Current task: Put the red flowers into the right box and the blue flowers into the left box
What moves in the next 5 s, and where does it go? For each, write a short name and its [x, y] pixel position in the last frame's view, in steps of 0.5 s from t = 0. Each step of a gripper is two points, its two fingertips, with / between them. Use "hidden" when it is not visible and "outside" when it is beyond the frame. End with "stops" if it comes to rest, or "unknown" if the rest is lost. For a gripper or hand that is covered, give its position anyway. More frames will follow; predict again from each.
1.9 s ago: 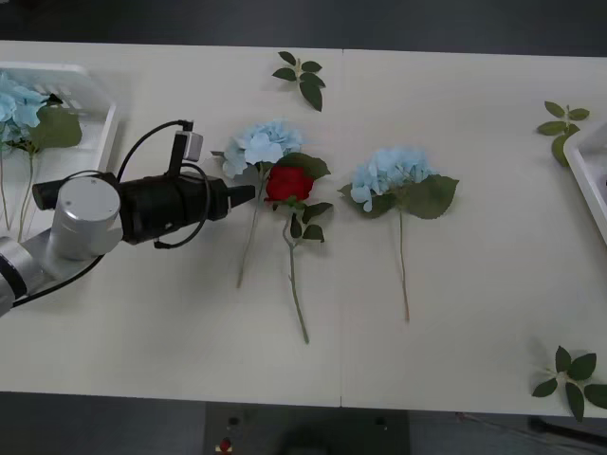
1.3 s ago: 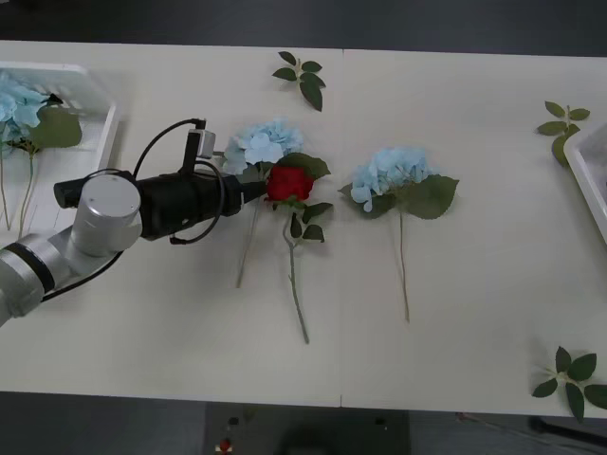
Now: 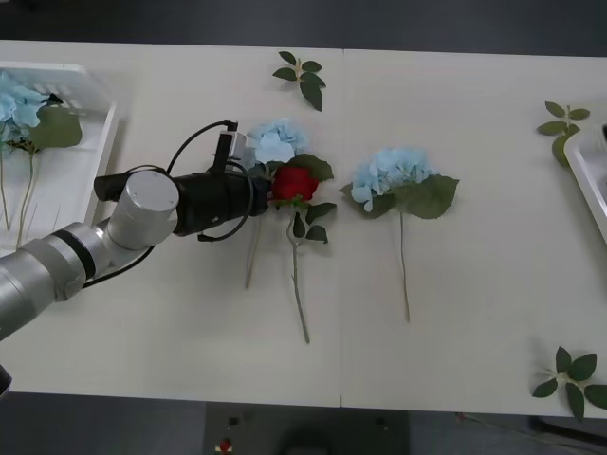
blue hydrangea: [270, 185] [247, 178] [228, 183] [211, 194] [211, 194] [211, 194] [211, 194] [211, 194] [211, 194] [226, 196] [151, 160]
blue hydrangea: [400, 210] [400, 210] [400, 210] [400, 210] [399, 211] [398, 211] [416, 190] [460, 76] [403, 38] [370, 9] [368, 8]
robot's left gripper: [270, 184]/[270, 184] [258, 187]/[257, 187] [207, 170]/[207, 170] [175, 171]/[171, 169] [194, 199]/[169, 186] [194, 206]/[171, 193] [203, 210]/[176, 197] [213, 217]/[184, 203] [237, 207]/[207, 192] [230, 203]/[227, 202] [220, 190]/[220, 189]
robot's right gripper: outside [483, 220]/[525, 217] [404, 241]/[443, 239] [401, 240]/[438, 241] [371, 238]/[403, 241] [395, 238]/[395, 238] [416, 220]/[416, 220] [461, 111]/[462, 111] [406, 68]/[406, 68] [363, 39]/[363, 39] [357, 59]/[357, 59]

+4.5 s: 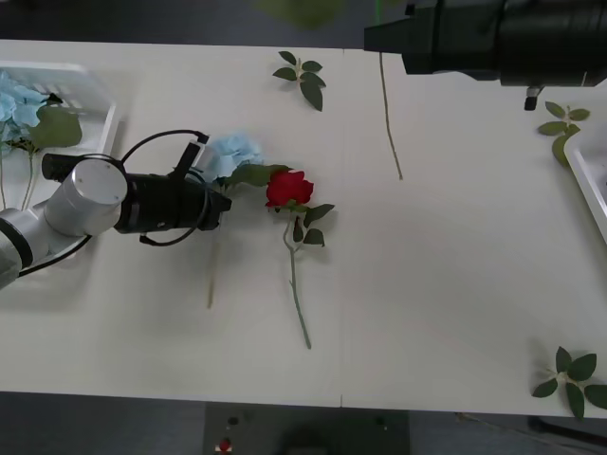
blue hydrangea: [226, 196] [151, 160] [77, 124] [16, 97] [11, 109] [5, 121] [4, 130] [10, 135] [11, 138] stops
blue hydrangea: [370, 9] [368, 8] [367, 6] [359, 6] [326, 15] [293, 23] [273, 28] stops
robot's left gripper: [230, 203]/[227, 202] [220, 190]/[220, 189] [151, 169]/[151, 169] outside outside outside outside outside [4, 130]/outside [8, 148]/outside outside
robot's right gripper: [363, 39]/[363, 39] [357, 59]/[357, 59] [354, 19]/[354, 20] [352, 23]/[352, 23] [288, 51]/[288, 51] [256, 49]/[257, 49] stops

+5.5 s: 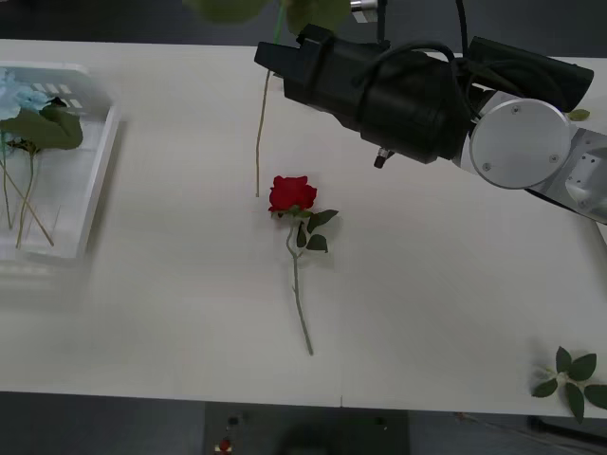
blue hydrangea: [273, 28] [273, 28] [273, 28] [273, 28] [273, 28] [273, 28] [273, 28] [273, 32] [274, 33] [275, 32] [223, 37]
robot's left gripper: outside [118, 150]/[133, 128] [222, 163]/[225, 135] [261, 157]/[262, 134] [273, 118]/[273, 103] [270, 142]/[267, 125] [269, 136]/[268, 129] stops
robot's right gripper: [256, 49]/[257, 49] [256, 49]/[257, 49] [256, 49]/[257, 49] [256, 49]/[257, 49] [256, 49]/[257, 49] [256, 49]/[257, 49] [256, 49]/[257, 49] [256, 49]/[257, 49] [256, 48]/[257, 49] [238, 38]/[272, 58] [250, 104]/[285, 120]

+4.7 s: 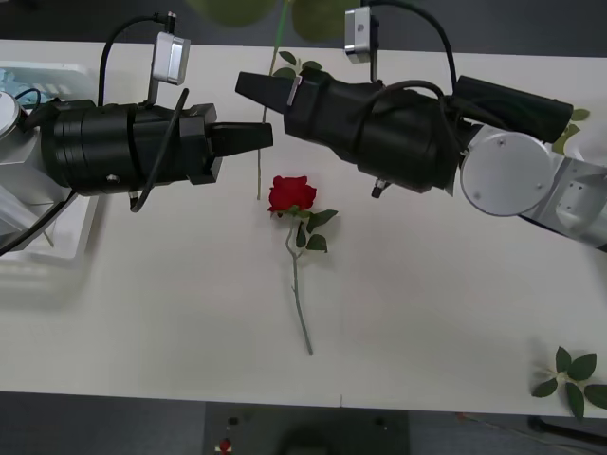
blue hydrangea: [276, 31] [188, 41] [100, 52] [11, 62] [9, 87] [6, 112] [4, 137] [10, 136] stops
robot's left gripper: [271, 133]/[271, 133] [271, 133]/[271, 133] [196, 122]/[196, 122] outside outside outside outside [12, 199]/outside outside outside outside
robot's right gripper: [238, 75]/[275, 94] [308, 88]/[337, 110] [413, 144]/[450, 157] [439, 157]/[484, 163] [489, 178]/[504, 135] [507, 183]/[498, 130] [479, 164]/[472, 111] [470, 202]/[460, 150] [447, 262]/[441, 205] [450, 261]/[446, 205] [459, 261]/[456, 207]

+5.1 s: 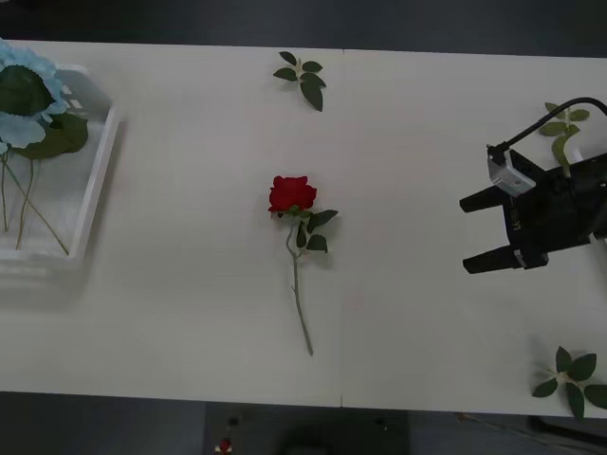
red rose: [300, 246] [300, 246] [300, 246] [300, 246] [300, 246] [300, 246] [299, 246] [296, 248] [293, 249] [283, 249] [271, 215]
robot's left gripper: outside [42, 106]/[53, 157] [124, 161]/[101, 189] [230, 175]/[192, 192] [284, 191]/[239, 204] [292, 223]/[244, 229] [306, 230]/[257, 232] [304, 233]/[256, 232] [294, 252]/[255, 248] [276, 249]/[276, 248] [282, 217]/[282, 217]

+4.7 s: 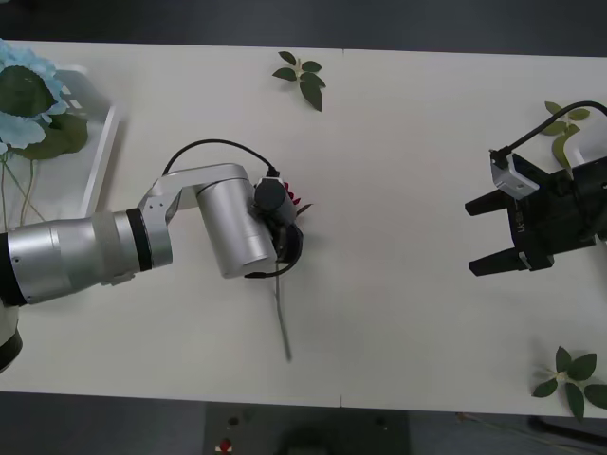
red rose: [279, 248] [267, 193] [250, 126] [294, 57] [345, 93] [356, 155] [357, 181] [357, 187] [358, 186] [358, 182] [358, 177]
robot's left gripper: [277, 246]/[276, 246] [268, 195]/[267, 195] [256, 126]/[256, 126] [297, 44]/[297, 45] [357, 85]/[356, 85] [368, 160]/[368, 160] [369, 187]/[368, 187] [369, 185]/[369, 185] stops
robot's right gripper: [469, 265]/[465, 213] [469, 265]/[465, 213] [469, 265]/[466, 213] [486, 257]/[477, 203] [545, 139]/[529, 111] [488, 193]/[489, 167] [429, 267]/[440, 242] [365, 288]/[389, 267] [350, 290]/[375, 272] [347, 283]/[358, 275] [351, 273]/[352, 273]

